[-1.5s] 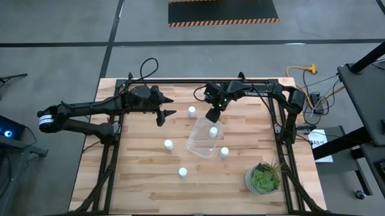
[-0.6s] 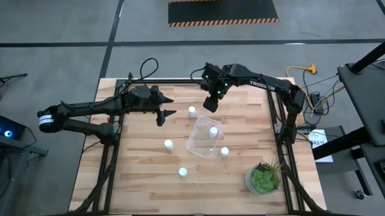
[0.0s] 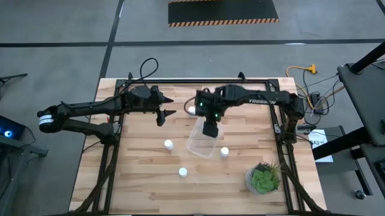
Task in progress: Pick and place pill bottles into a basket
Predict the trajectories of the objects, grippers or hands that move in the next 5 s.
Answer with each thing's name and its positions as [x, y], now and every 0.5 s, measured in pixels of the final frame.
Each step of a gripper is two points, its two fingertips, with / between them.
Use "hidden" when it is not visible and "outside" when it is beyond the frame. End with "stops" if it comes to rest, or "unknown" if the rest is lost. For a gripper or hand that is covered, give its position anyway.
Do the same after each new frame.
robot's right gripper: [206, 129]/[206, 124] [208, 141]/[209, 136] stops

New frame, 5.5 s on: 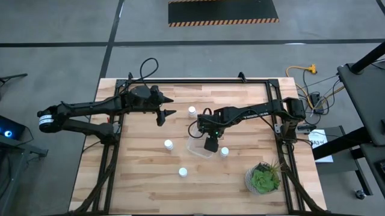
robot's right gripper: [208, 143]/[210, 137] [208, 145]/[210, 136] [204, 144]/[206, 134] [204, 139]/[206, 130] [211, 149]/[213, 139] [220, 156]/[223, 146] [225, 153]/[228, 143] [226, 152]/[229, 142] [226, 154]/[228, 143] [224, 154]/[225, 143] [224, 158]/[226, 144]

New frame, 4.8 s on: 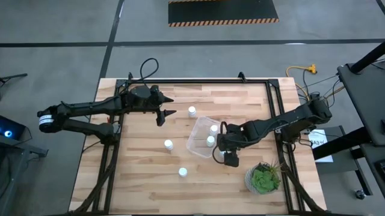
robot's right gripper: [224, 155]/[225, 144] [224, 158]/[225, 144] [223, 158]/[225, 144] [226, 158]/[227, 144] [223, 159]/[224, 145] [222, 158]/[224, 145] [222, 157]/[225, 144] [223, 158]/[225, 146] [223, 155]/[224, 149] [219, 155]/[220, 150] [215, 153]/[216, 148]

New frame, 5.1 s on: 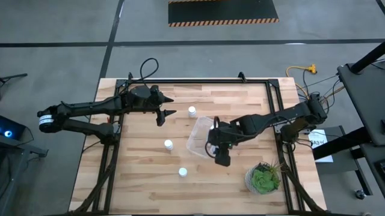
robot's right gripper: [214, 152]/[215, 147] [209, 142]/[210, 137] [203, 147]/[203, 142] [207, 149]/[206, 143] [208, 148]/[208, 142] [207, 151]/[206, 146] [207, 155]/[205, 149] [207, 156]/[205, 148] [207, 156]/[205, 149] [207, 157]/[205, 148] [205, 154]/[204, 144]

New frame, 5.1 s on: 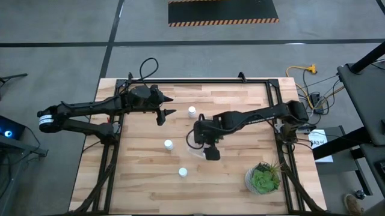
robot's left gripper: [174, 100]/[176, 109] [175, 101]/[177, 110] [175, 98]/[177, 107] [175, 97]/[177, 107] [175, 97]/[177, 106] [174, 96]/[177, 105] [174, 95]/[176, 104] [174, 95]/[176, 104] [178, 94]/[179, 104] [188, 95]/[187, 107] [191, 100]/[190, 111]
robot's right gripper: [204, 152]/[203, 142] [199, 138]/[199, 128] [200, 122]/[202, 113] [210, 122]/[211, 115] [226, 124]/[226, 122] [237, 125]/[237, 125] [245, 126]/[245, 126] [241, 130]/[241, 130] stops

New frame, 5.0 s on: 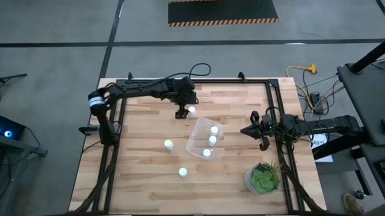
white pill bottle: [192, 112] [192, 112] [192, 112] [192, 112] [192, 112] [195, 108] [200, 103] [202, 108] [203, 116] [205, 124] [204, 126]
robot's left gripper: [191, 100]/[190, 111] [193, 104]/[191, 114] [195, 105]/[194, 115] [195, 106]/[193, 117] [194, 108]/[193, 114] [191, 104]/[190, 109] [203, 96]/[201, 101] [204, 109]/[203, 115] [206, 116]/[205, 121] [207, 121]/[206, 126] [206, 123]/[205, 127]

